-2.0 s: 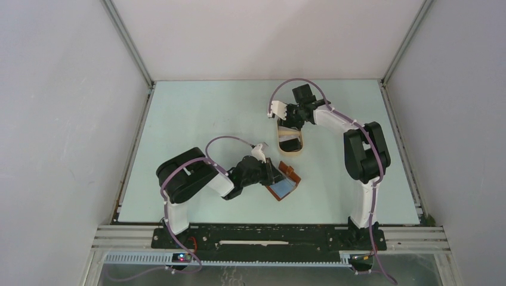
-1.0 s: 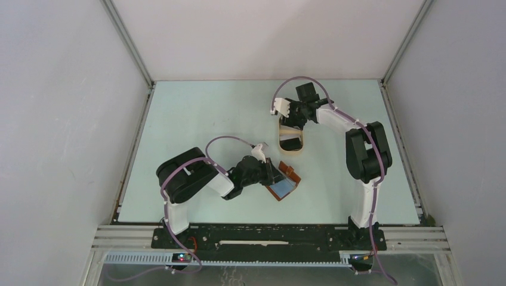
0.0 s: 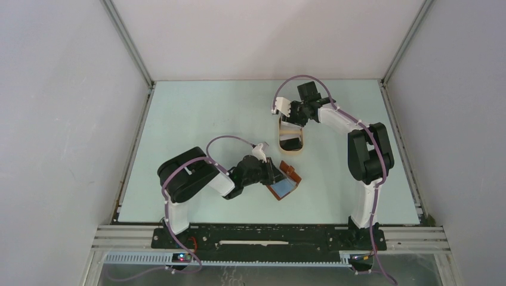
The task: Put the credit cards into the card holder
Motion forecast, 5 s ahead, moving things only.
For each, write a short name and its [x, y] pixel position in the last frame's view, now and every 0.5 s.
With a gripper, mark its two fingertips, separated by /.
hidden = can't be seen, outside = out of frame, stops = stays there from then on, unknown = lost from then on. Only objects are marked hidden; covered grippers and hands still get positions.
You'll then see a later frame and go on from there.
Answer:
white credit card: [291, 126] [290, 123] [290, 121] [291, 119] [293, 125] [294, 155] [291, 179] [288, 183] [293, 177] [294, 173] [294, 171]
robot's right gripper: [293, 122]/[294, 116] [295, 118]/[295, 118] [295, 119]/[295, 119] [295, 119]/[295, 119] [299, 115]/[299, 115] [301, 157]/[301, 157] [292, 180]/[292, 180] [289, 181]/[289, 181] [296, 174]/[296, 174] [299, 169]/[299, 169] [298, 169]/[298, 169]

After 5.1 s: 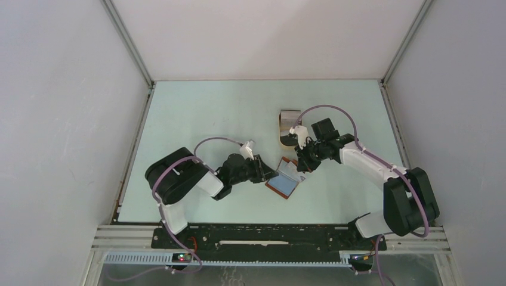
robot's left gripper: [275, 174]/[278, 173] [276, 170]/[280, 170] [271, 161]/[278, 164] [280, 159]/[285, 163] [283, 162]/[286, 164] [286, 165]/[286, 165] [283, 161]/[285, 161] [280, 164]/[281, 164] [287, 182]/[288, 182] stops

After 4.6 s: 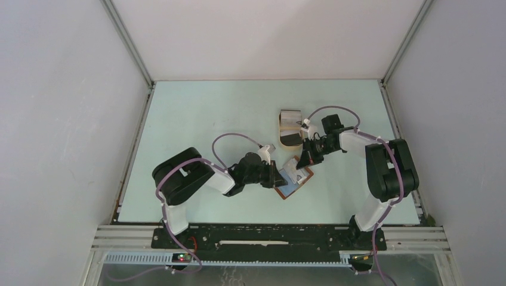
white credit card: [296, 171] [296, 172] [295, 173] [294, 174] [293, 175] [293, 175] [292, 175] [291, 176] [288, 179] stops
robot's left gripper: [286, 182]/[287, 182] [286, 182]/[287, 182] [285, 182]/[286, 182] [279, 182]/[282, 182] [266, 186]/[272, 186] [265, 190]/[271, 189] [269, 189]/[274, 187] [273, 186]/[278, 185] [271, 181]/[277, 180] stops
robot's right gripper: [297, 167]/[297, 167] [298, 170]/[298, 170] [297, 172]/[297, 172] [296, 174]/[296, 174] [296, 174]/[296, 174] [296, 174]/[296, 174] [295, 174]/[295, 174] [293, 175]/[293, 175] stops

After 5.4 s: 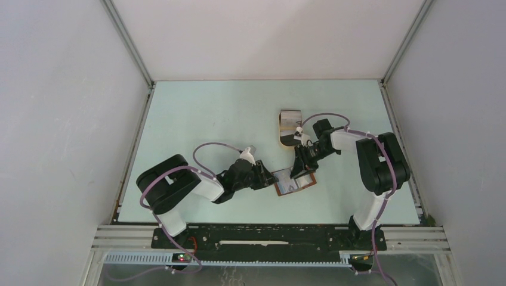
robot's left gripper: [272, 181]/[277, 179] [271, 181]/[276, 180] [264, 182]/[269, 182] [263, 171]/[267, 172] [269, 179]/[274, 180] [275, 179]/[279, 179] [277, 179]/[281, 179] stops

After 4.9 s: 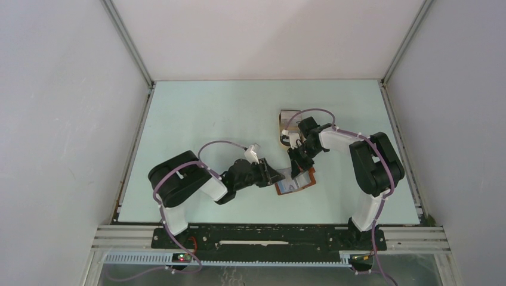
white credit card: [287, 180] [290, 179] [295, 177] [303, 177] [308, 178] stops
robot's left gripper: [280, 177]/[284, 176] [284, 175]/[287, 175] [290, 171]/[293, 170] [297, 167]/[300, 166] [310, 173]/[313, 172] [307, 179]/[310, 178] [305, 170]/[309, 171] [290, 169]/[295, 170] [249, 146]/[265, 154] [215, 147]/[234, 153] [197, 142]/[220, 148]
robot's right gripper: [292, 178]/[292, 178] [292, 176]/[293, 176] [294, 168]/[296, 167] [311, 161]/[313, 160] [315, 168]/[317, 166] [318, 160]/[321, 158] [312, 166]/[314, 165] [313, 165]/[315, 164] [312, 146]/[319, 137] [301, 122]/[307, 107] [296, 109]/[299, 93]

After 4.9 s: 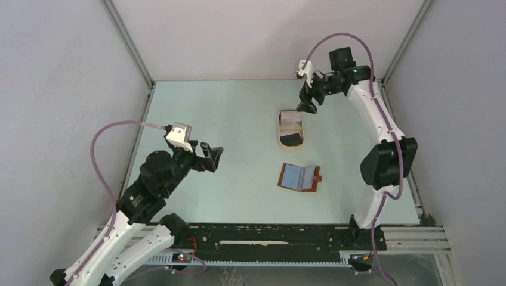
robot's left gripper: [199, 141]/[222, 147] [190, 148]/[213, 152] stops
robot's right gripper: [297, 110]/[300, 94] [294, 109]/[297, 94] [291, 110]/[294, 95] [290, 121]/[291, 107] [289, 124]/[290, 111] [290, 124]/[291, 112] [290, 121]/[291, 109] stops

